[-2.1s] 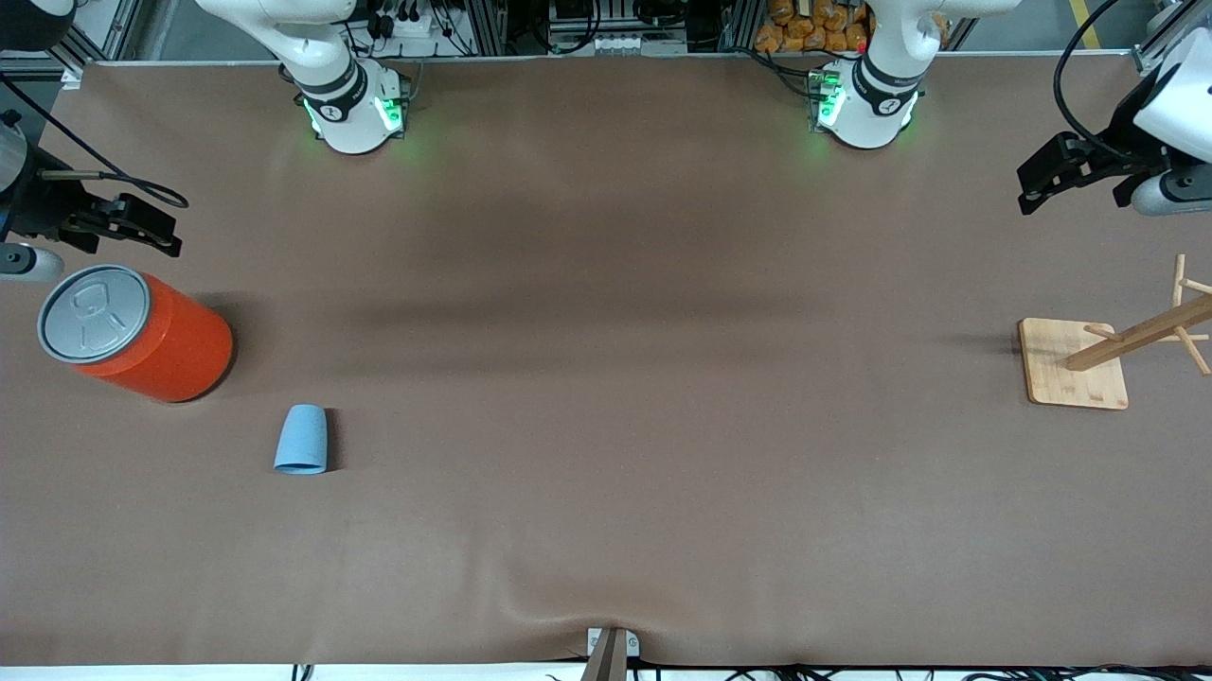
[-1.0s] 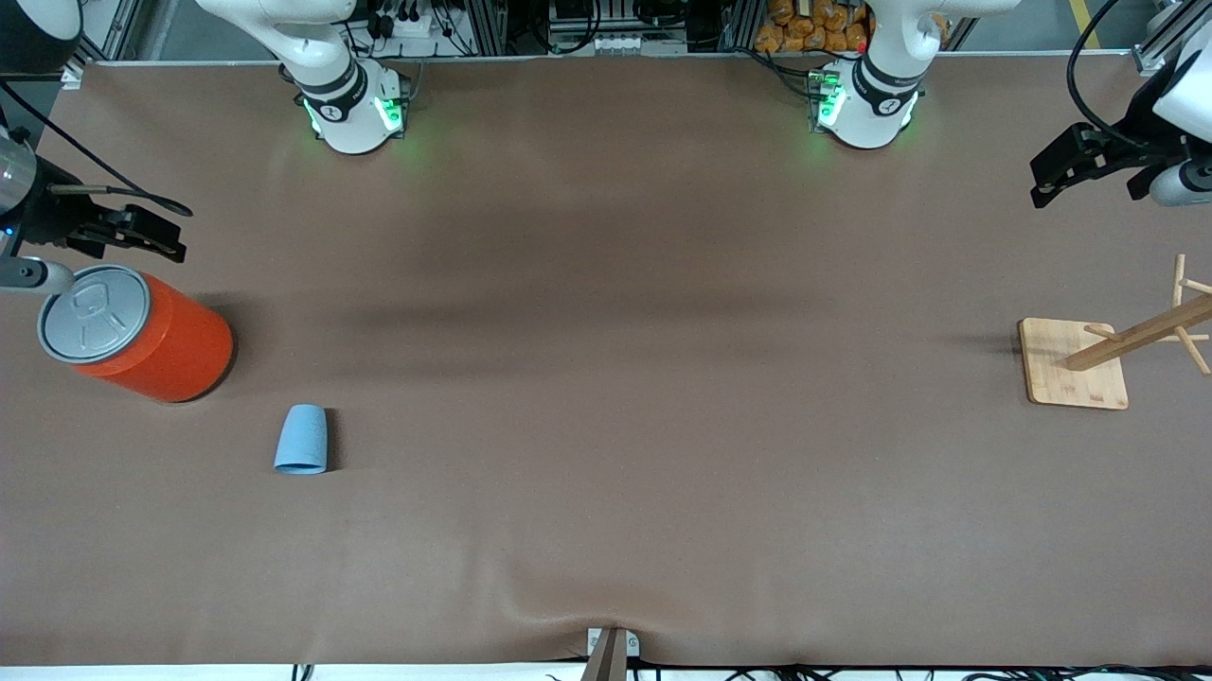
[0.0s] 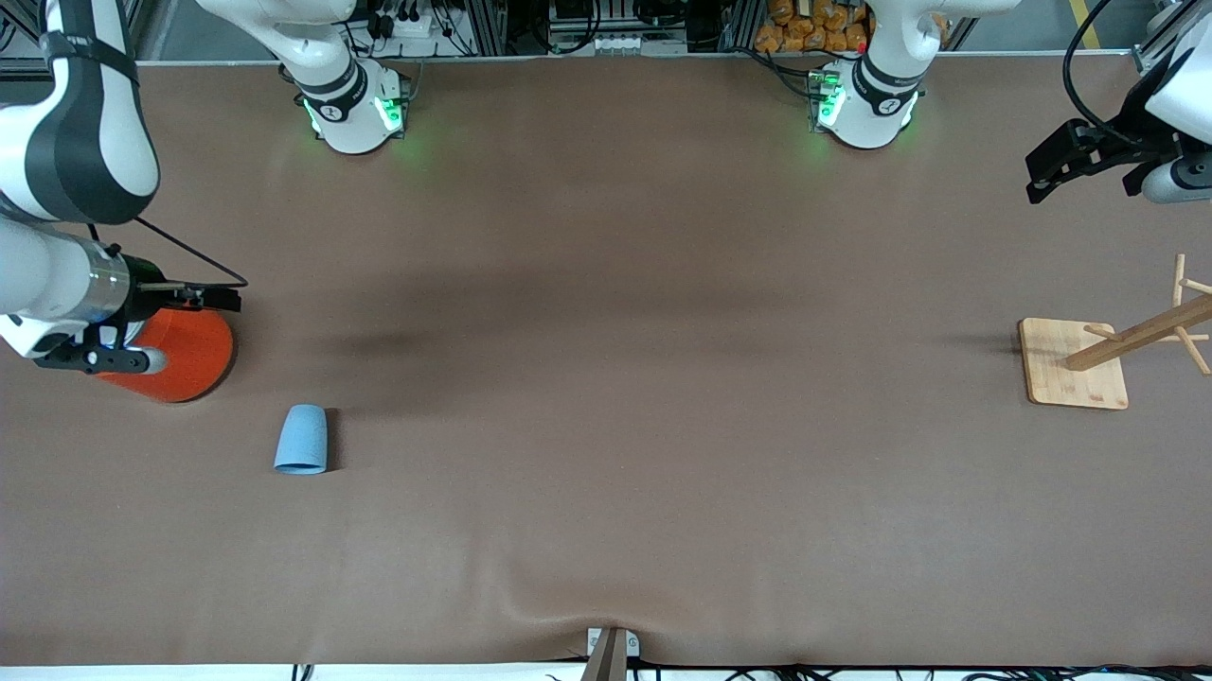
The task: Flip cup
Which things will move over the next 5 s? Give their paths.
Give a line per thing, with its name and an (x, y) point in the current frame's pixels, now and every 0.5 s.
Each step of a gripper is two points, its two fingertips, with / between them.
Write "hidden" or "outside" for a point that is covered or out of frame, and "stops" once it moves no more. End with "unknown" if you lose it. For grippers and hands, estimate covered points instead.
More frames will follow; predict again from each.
light blue cup: (301, 441) (301, 441) (301, 441) (302, 441) (314, 444) (358, 445) (453, 424) (580, 360) (592, 354) (590, 365) (582, 387)
robot's left gripper: (1033, 198)/(1121, 189) (1031, 190)/(1121, 182) (1015, 182)/(1105, 177) (982, 168)/(1065, 170) (980, 171)/(1062, 173) (981, 167)/(1064, 169) (932, 207)/(1008, 209) (828, 261)/(892, 270) (786, 271)/(846, 281) (721, 295)/(769, 298) (691, 304)/(730, 300)
robot's right gripper: (174, 299)/(236, 303) (198, 353)/(258, 355) (251, 419)/(305, 413) (274, 445)/(324, 438) (286, 446)/(327, 441) (335, 452)/(377, 438) (427, 437)/(460, 404) (557, 380)/(569, 340) (597, 357)/(602, 318) (569, 373)/(584, 325) (464, 395)/(509, 360)

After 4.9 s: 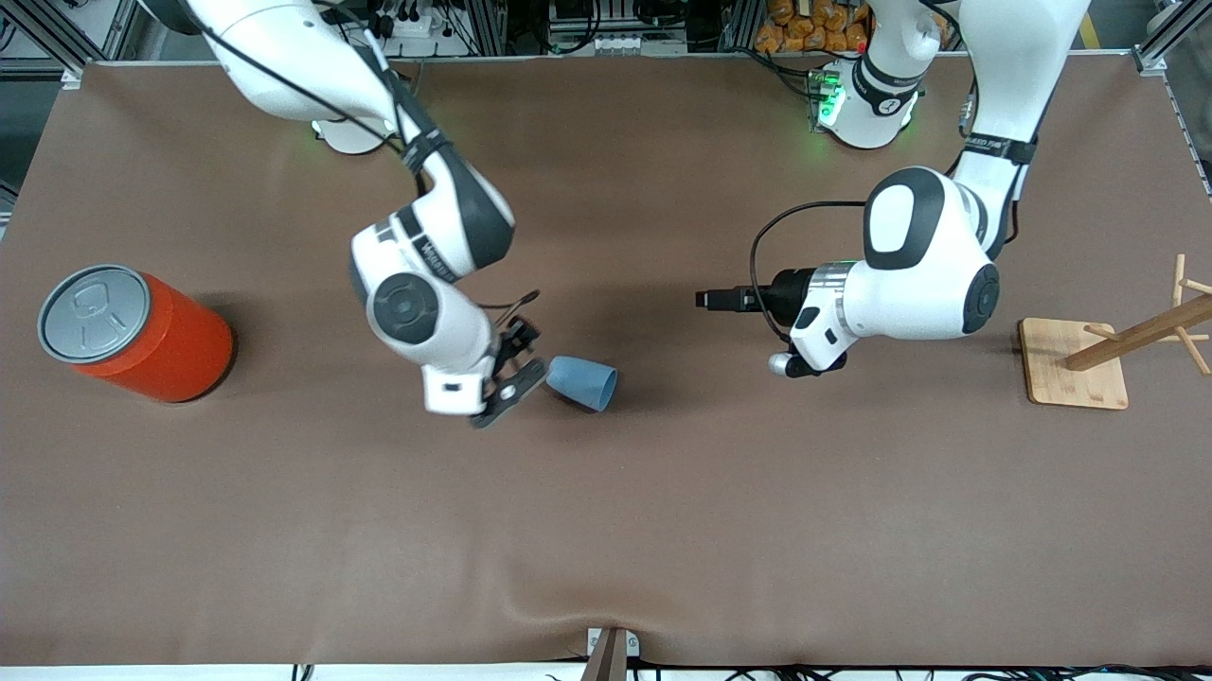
light blue cup: (583, 384) (573, 401) (570, 405) (573, 399) (577, 393) (589, 393) (607, 393) (727, 392) (864, 389) (909, 382) (911, 373)
robot's left gripper: (696, 300)/(737, 297) (651, 369)/(679, 366) (606, 400)/(635, 416) (576, 401)/(604, 424) (558, 389)/(581, 406) (561, 381)/(567, 385) (584, 387)/(586, 387) (695, 391)/(697, 390) (857, 395)/(859, 394) (900, 370)/(902, 369) (886, 374)/(895, 373)
robot's right gripper: (484, 386)/(526, 348) (341, 450)/(397, 430) (242, 491)/(302, 482) (229, 495)/(288, 489) (220, 461)/(279, 456) (213, 376)/(270, 370) (154, 325)/(214, 320) (69, 278)/(134, 278) (74, 271)/(143, 277) (73, 266)/(144, 273) (71, 233)/(145, 237)

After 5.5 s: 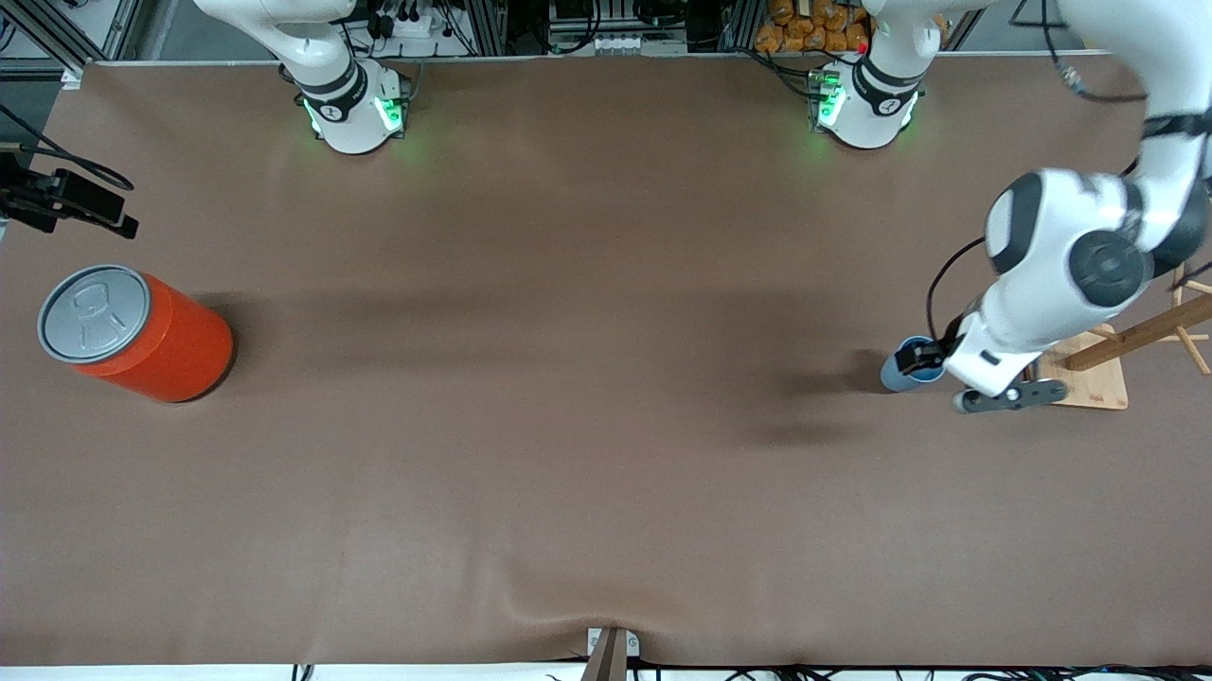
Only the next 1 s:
robot's left gripper: (904, 371)/(954, 364) (964, 332)/(1037, 326) (974, 237)/(1050, 231)

